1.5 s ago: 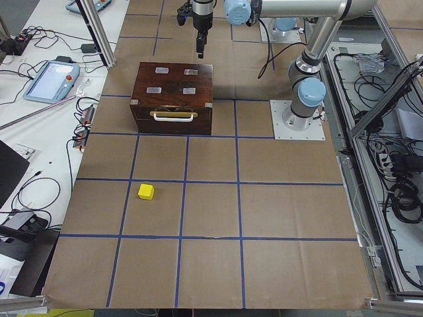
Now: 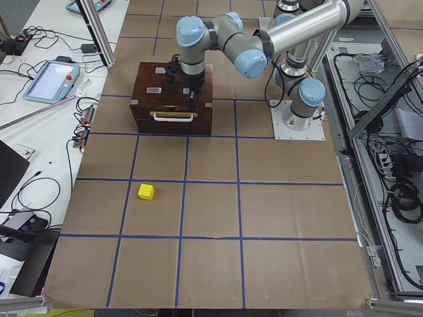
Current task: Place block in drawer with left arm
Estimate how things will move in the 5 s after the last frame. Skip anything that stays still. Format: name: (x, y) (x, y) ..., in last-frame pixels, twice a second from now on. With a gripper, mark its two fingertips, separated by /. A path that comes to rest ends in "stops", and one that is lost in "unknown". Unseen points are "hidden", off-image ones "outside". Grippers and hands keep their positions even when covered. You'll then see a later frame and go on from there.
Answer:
robot's left gripper: (194, 112)/(198, 95) (192, 133)/(192, 114) (181, 138)/(182, 118) (175, 139)/(176, 120) (173, 136)/(174, 117) (172, 136)/(174, 117) (172, 137)/(173, 118) (171, 137)/(172, 117) (172, 137)/(173, 118) (174, 140)/(176, 121) (175, 144)/(177, 125)

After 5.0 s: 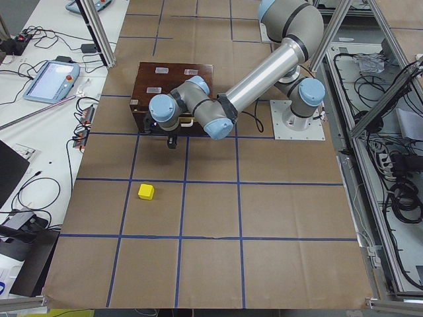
wooden drawer with white handle: (172, 108) (172, 112) (172, 116) (172, 120) (171, 125) (171, 127) (171, 130) stops
robot's left gripper: (175, 144)/(177, 125) (175, 148)/(177, 129) (175, 153)/(177, 134) (176, 158)/(178, 139) (175, 163)/(178, 144) (175, 166)/(178, 147) (175, 170)/(178, 150) (174, 172)/(177, 152) (174, 173)/(177, 154) (162, 180)/(167, 161) (149, 195)/(155, 175)

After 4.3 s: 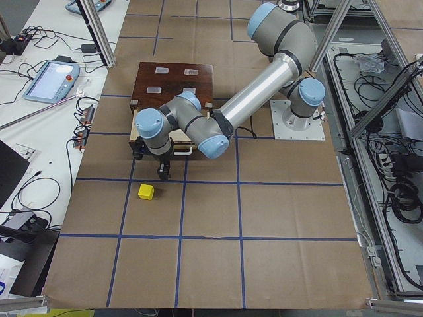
yellow block: (146, 192) (146, 192) (146, 192) (146, 192) (146, 192) (146, 191) (159, 170) (171, 149) (178, 129) (178, 122) (175, 124)
robot's left gripper: (168, 176)/(172, 156) (154, 189)/(159, 169) (144, 201)/(151, 181) (143, 201)/(150, 182) (144, 201)/(150, 183) (145, 197)/(149, 186) (151, 175)/(155, 164) (171, 152)/(174, 140) (177, 137)/(180, 125) (179, 129)/(180, 118) (175, 133)/(176, 122)

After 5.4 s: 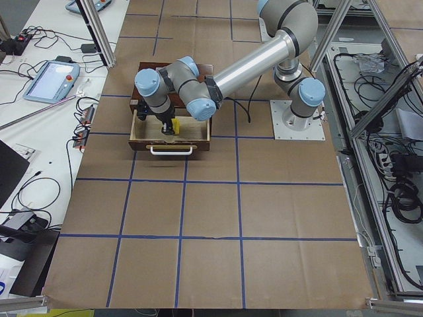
robot's left gripper: (173, 133)/(174, 123) (173, 134)/(174, 124) (171, 135)/(173, 121) (167, 133)/(169, 117) (166, 123)/(169, 106) (177, 87)/(180, 72) (195, 64)/(195, 50) (199, 62)/(200, 48) stops

